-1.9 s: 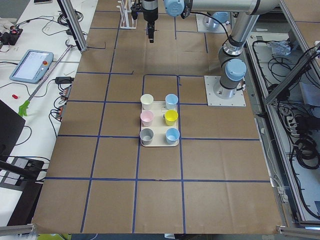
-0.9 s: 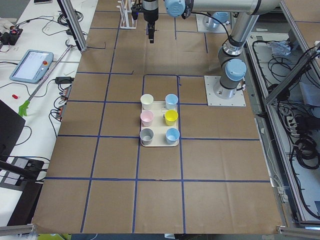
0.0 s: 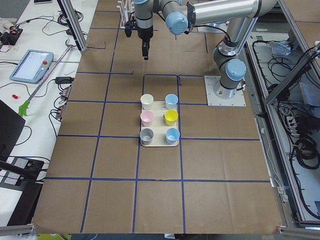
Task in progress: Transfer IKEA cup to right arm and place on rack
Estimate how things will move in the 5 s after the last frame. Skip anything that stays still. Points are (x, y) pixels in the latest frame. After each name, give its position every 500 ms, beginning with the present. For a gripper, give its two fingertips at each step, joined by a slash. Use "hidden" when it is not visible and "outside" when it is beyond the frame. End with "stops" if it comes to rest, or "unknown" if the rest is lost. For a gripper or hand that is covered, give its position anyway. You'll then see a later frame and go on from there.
cream cup: (147, 101) (147, 101) (147, 101) (147, 101) (147, 101) (147, 101) (147, 101) (147, 99) (146, 96) (145, 92) (138, 78)
robot's left gripper: (148, 57)/(149, 46) (144, 74)/(145, 62) (142, 82)/(144, 70) (145, 90)/(146, 79) (145, 97)/(146, 86) (148, 101)/(149, 90) (149, 103)/(150, 92) (148, 101)/(149, 94) (148, 97)/(148, 97) (147, 88)/(147, 88) (141, 72)/(141, 72)
robot's right gripper: outside outside outside outside outside (154, 1)/outside outside outside outside outside outside

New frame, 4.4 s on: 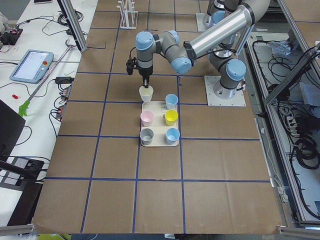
cream cup: (146, 94) (139, 80) (133, 63) (127, 45) (121, 27) (127, 20) (133, 16) (137, 14) (139, 12) (141, 11) (142, 10)
robot's left gripper: (147, 90)/(147, 89) (142, 74)/(142, 73) (130, 59)/(130, 59) (120, 38)/(120, 38) (124, 22)/(124, 21) (134, 18)/(134, 18) (141, 15)/(141, 15) (143, 13)/(143, 13) (144, 13)/(144, 13) (146, 11)/(147, 11) (149, 9)/(149, 9)
robot's right gripper: outside outside outside outside outside outside outside outside/(150, 3) outside/(151, 7) outside/(150, 8) (143, 1)/(150, 12)

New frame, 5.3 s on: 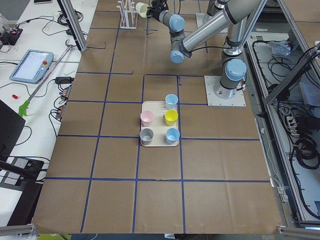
robot's left gripper: (149, 9)/(149, 9) (148, 9)/(149, 8) (148, 8)/(149, 8) (148, 8)/(148, 8) (148, 8)/(148, 8) (148, 8)/(148, 8) (148, 8)/(148, 8) (148, 8)/(148, 8) (144, 9)/(148, 7) (141, 13)/(150, 8) (134, 22)/(144, 15)
robot's right gripper: (142, 2)/(149, 13) (141, 0)/(148, 12) (141, 2)/(149, 13) (139, 4)/(147, 15) (137, 4)/(145, 15) (136, 4)/(144, 15) (137, 5)/(144, 15) (137, 7)/(143, 15) (137, 6)/(143, 15) (137, 6)/(143, 14) (134, 2)/(139, 10)

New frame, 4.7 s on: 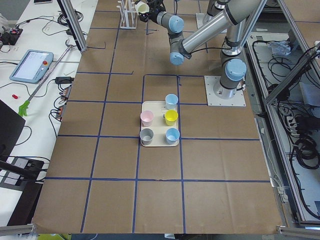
cream cup: (142, 7) hidden hidden hidden hidden hidden hidden hidden (118, 5) (119, 8) (119, 11)
robot's left gripper: (138, 17)/(148, 10) (129, 30)/(139, 21) (120, 42)/(128, 31) (120, 52)/(124, 41) (132, 49)/(135, 39) (152, 42)/(154, 31) (156, 48)/(157, 37) (161, 68)/(161, 56) (167, 81)/(168, 69) (170, 89)/(170, 76) (171, 95)/(171, 84)
robot's right gripper: (136, 5)/(142, 13) outside/(136, 5) outside outside outside outside outside outside (115, 3)/outside (117, 6)/(118, 1) (116, 1)/outside

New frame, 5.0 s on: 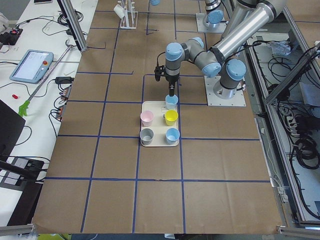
light blue cup: (171, 101) (171, 101) (171, 101) (171, 102) (169, 102) (161, 92) (150, 76) (135, 56) (120, 37) (123, 24) (129, 22)
robot's left gripper: (171, 95)/(171, 84) (173, 99)/(173, 88) (175, 100)/(175, 90) (175, 100)/(175, 94) (172, 98)/(172, 97) (163, 89)/(163, 89) (154, 75)/(154, 75) (132, 52)/(132, 52) (121, 32)/(122, 32) (129, 23)/(129, 22) (136, 23)/(136, 23)
robot's right gripper: (116, 1)/outside outside outside outside outside outside/(139, 1) outside/(139, 1) outside/(139, 2) outside/(140, 4) outside/(140, 4) outside/(142, 6)

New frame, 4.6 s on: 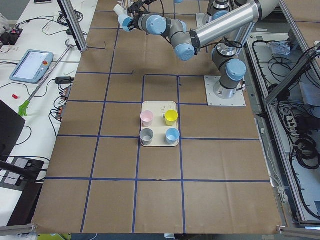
light blue cup: (126, 23) (130, 22) (134, 22) (139, 21) (142, 17) (143, 16) stops
robot's left gripper: (131, 22)/(131, 21) (137, 24)/(137, 24) (142, 26)/(142, 26) (146, 20)/(146, 20) (149, 18)/(149, 17) (149, 17)/(149, 17) stops
robot's right gripper: outside/(140, 5) outside/(142, 7) outside/(146, 10) (141, 0)/(147, 12) (142, 2)/(148, 14) (144, 4)/(149, 15) (142, 3)/(148, 15) (141, 6)/(148, 18) (139, 8)/(145, 19) stops

